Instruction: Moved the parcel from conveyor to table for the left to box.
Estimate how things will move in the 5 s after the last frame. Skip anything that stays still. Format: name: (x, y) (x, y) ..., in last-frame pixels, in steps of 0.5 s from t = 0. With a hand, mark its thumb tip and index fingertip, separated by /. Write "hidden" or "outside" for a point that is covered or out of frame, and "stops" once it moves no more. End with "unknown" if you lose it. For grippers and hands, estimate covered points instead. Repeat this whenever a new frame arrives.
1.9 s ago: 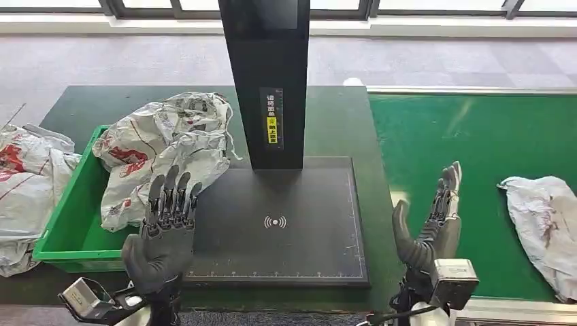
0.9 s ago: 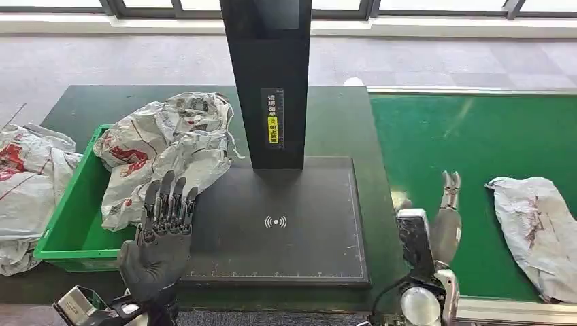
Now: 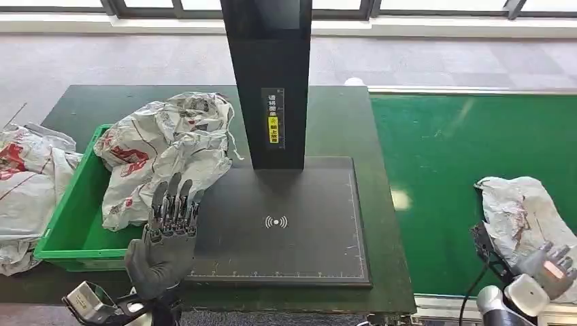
white woven parcel with brown stain: (527, 234) (523, 235) (517, 235) (490, 217) (437, 186) (383, 167) (360, 178) (336, 190) (313, 202) (311, 211) (308, 213)
left robot hand: (136, 241)/(162, 184) (138, 241)/(165, 184) (141, 240)/(168, 184) (142, 240)/(168, 184) (140, 239)/(165, 183) (140, 239)/(165, 183) (144, 239)/(169, 184) (148, 239)/(174, 185) (151, 240)/(179, 186) stops
right robot hand: (510, 260)/(549, 243) (527, 277)/(560, 265) (532, 282)/(559, 274) (501, 257)/(523, 246) (451, 222)/(467, 208) (405, 205)/(426, 193) (370, 216)/(391, 201) (335, 227)/(356, 208) (299, 238)/(321, 216) (292, 247)/(311, 223) (295, 243)/(315, 224)

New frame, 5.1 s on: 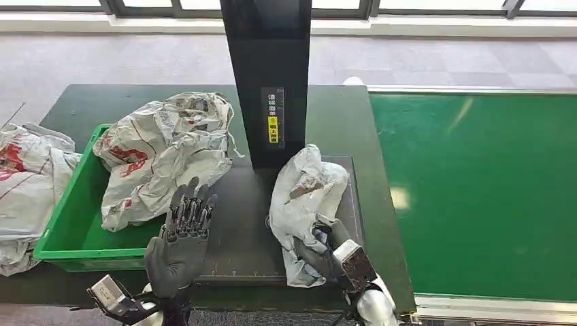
white woven parcel with brown stain: (307, 213) (301, 223) (291, 232) (285, 237) (285, 237) (285, 237) (285, 237) (285, 237) (287, 237) (291, 237) (293, 238)
left robot hand: (154, 239)/(182, 186) (154, 239)/(182, 186) (153, 239)/(181, 186) (167, 239)/(191, 187) (204, 241)/(218, 192) (228, 243)/(236, 196) (250, 248)/(250, 200) (275, 253)/(269, 204) (289, 265)/(290, 223) (297, 270)/(298, 241) (301, 269)/(297, 249)
right robot hand: (296, 241)/(316, 224) (307, 233)/(318, 205) (305, 229)/(315, 195) (312, 224)/(327, 182) (333, 218)/(361, 166) (346, 215)/(383, 155) (348, 215)/(386, 154) (353, 213)/(391, 153) (355, 210)/(394, 150) stops

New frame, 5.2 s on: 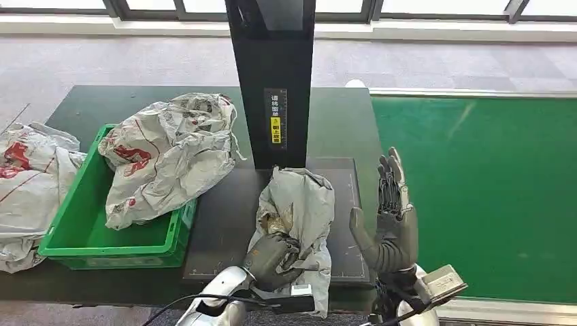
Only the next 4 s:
white woven parcel with brown stain: (292, 239) (289, 237) (281, 240) (272, 240) (252, 226) (200, 187) (115, 126) (121, 168) (122, 178)
left robot hand: (302, 269)/(297, 250) (299, 261)/(291, 245) (281, 251)/(267, 239) (267, 248)/(248, 242) (240, 235)/(222, 229) (176, 181)/(163, 174) (71, 91)/(59, 93) (34, 49)/(23, 51) (112, 82)/(99, 73)
right robot hand: (355, 210)/(393, 149) (354, 211)/(391, 150) (356, 212)/(393, 151) (356, 212)/(393, 151) (355, 209)/(392, 148) (353, 202)/(388, 141) (349, 195)/(381, 134) (344, 193)/(375, 133) (341, 196)/(371, 137)

